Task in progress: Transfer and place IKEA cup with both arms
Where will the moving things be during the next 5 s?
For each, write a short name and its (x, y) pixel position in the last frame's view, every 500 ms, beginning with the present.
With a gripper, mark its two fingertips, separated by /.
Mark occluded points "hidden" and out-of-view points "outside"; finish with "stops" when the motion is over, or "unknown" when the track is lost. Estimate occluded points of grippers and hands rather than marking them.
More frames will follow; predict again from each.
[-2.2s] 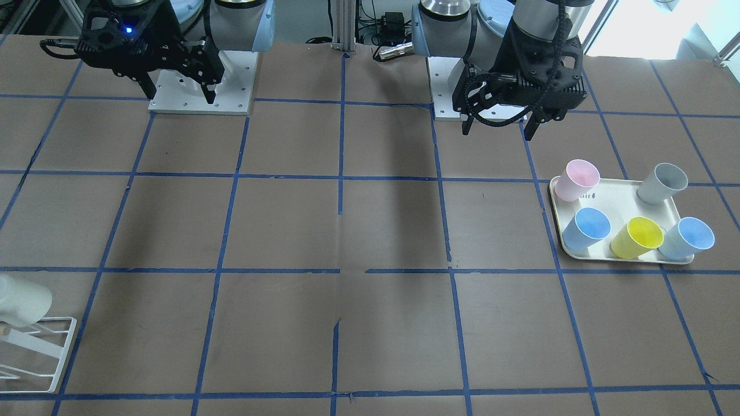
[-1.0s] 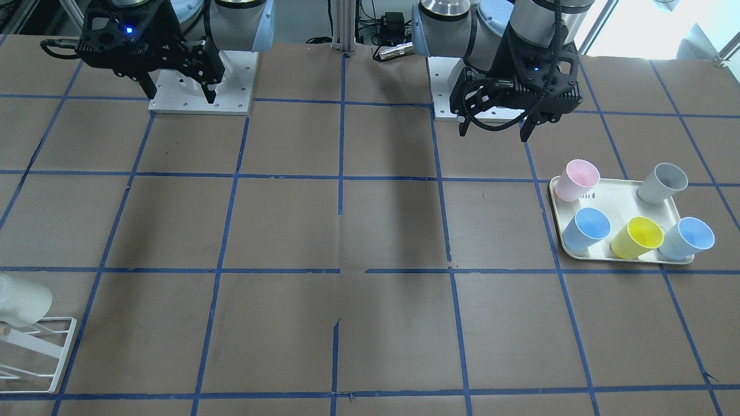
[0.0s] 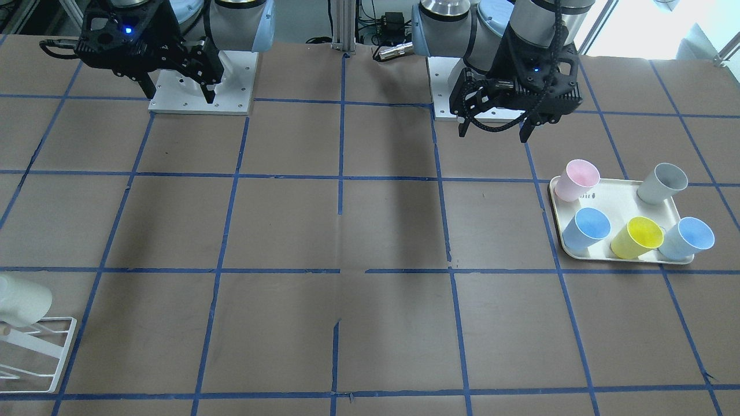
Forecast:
robot's right gripper: (211, 101)/(158, 96) (211, 101)/(158, 96) (200, 106)/(147, 101) (139, 140)/(85, 137) (79, 179)/(22, 183) (41, 218)/outside (23, 250)/outside (29, 269)/outside (35, 281)/outside (39, 284)/outside (37, 287)/outside

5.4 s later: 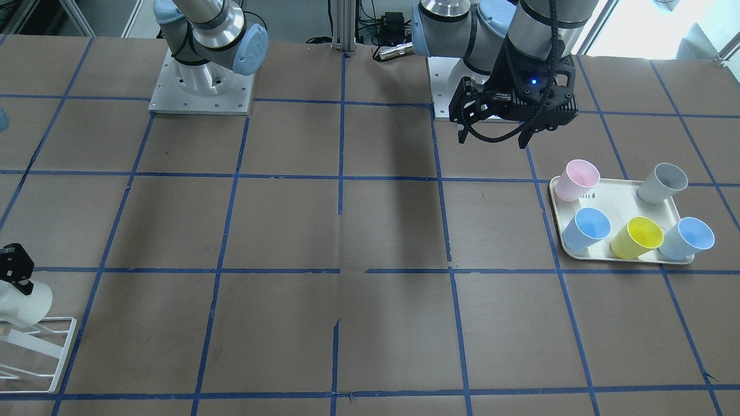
white plastic cup: (21, 300) (15, 288) (9, 276) (4, 264) (100, 222) (200, 179) (292, 141) (347, 118) (355, 112) (363, 107) (364, 105)
robot's left gripper: (518, 145)/(463, 140) (518, 144)/(463, 139) (520, 144)/(465, 139) (523, 143)/(468, 138) (516, 141)/(463, 133) (523, 141)/(483, 125) (534, 151)/(510, 129) (501, 151)/(495, 129) (446, 139)/(439, 113) (409, 128)/(404, 97) (398, 130)/(394, 97)
robot's right gripper: (30, 289)/outside (16, 285)/outside outside (13, 229)/outside (131, 185)/(88, 187) (235, 157)/(197, 157) (322, 123)/(290, 131) (351, 106)/(332, 118) (356, 102)/(348, 113) stops

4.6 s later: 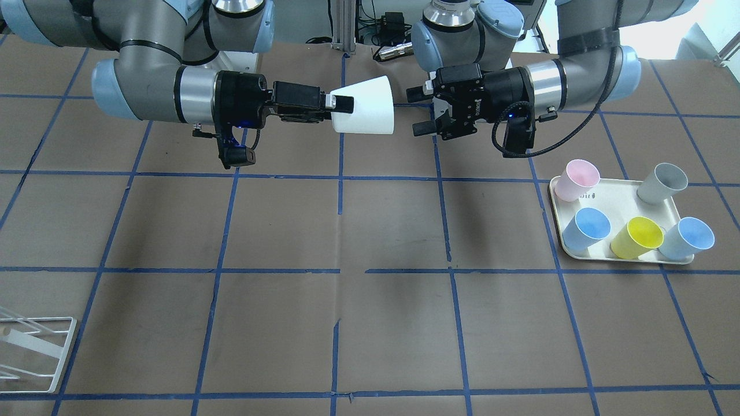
white plastic cup: (364, 106) (364, 105) (365, 105) (365, 105) (365, 105) (365, 104) (366, 102) (367, 100) (385, 102) (449, 115) (513, 129)
robot's left gripper: (408, 128)/(402, 96) (397, 130)/(393, 96) (386, 134)/(382, 99) (378, 133)/(374, 100) (373, 127)/(371, 109) (373, 121)/(372, 112) (373, 117)/(372, 110) (372, 113)/(372, 111) (379, 117)/(379, 115) (434, 151)/(432, 150) (520, 157)/(518, 157)
robot's right gripper: (353, 105)/(351, 112) (353, 105)/(351, 110) (354, 104)/(352, 109) (355, 105)/(352, 109) (355, 109)/(352, 112) (355, 108)/(352, 111) (344, 109)/(342, 113) (278, 134)/(290, 133) (232, 155)/(235, 148) (203, 134)/(186, 122) (204, 125)/(165, 110)

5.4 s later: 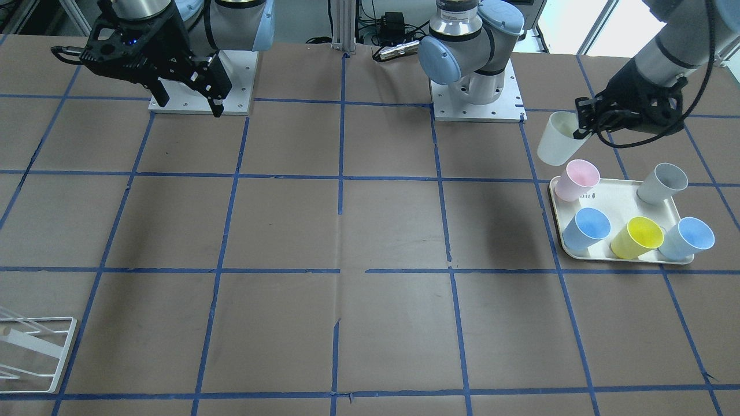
white plastic cup: (561, 139) (608, 134) (622, 151) (632, 169) (629, 172) (625, 175) (621, 178) stops
robot's left gripper: (575, 140)/(574, 140) (629, 135)/(628, 135) (652, 154)/(650, 153) (650, 173)/(648, 173) (643, 176)/(642, 176) (641, 180)/(639, 180) (636, 182)/(635, 181) (637, 184)/(635, 183) (638, 182)/(632, 180) (650, 178)/(622, 167) (660, 170)/(626, 158)
robot's right gripper: (219, 115)/(170, 105) (229, 109)/(179, 103) (213, 112)/(162, 108) (205, 110)/(153, 105) (206, 108)/(154, 103) (205, 106)/(153, 101) (205, 106)/(153, 101) (209, 108)/(157, 103) stops

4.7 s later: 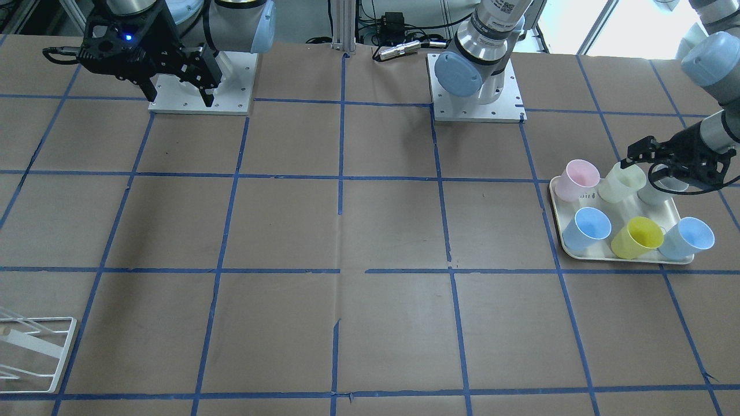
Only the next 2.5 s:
robot's left gripper: (653, 176)/(624, 165) (656, 167)/(618, 155) (592, 152)/(543, 145) (547, 127)/(494, 128) (545, 113)/(490, 114) (531, 116)/(478, 115)

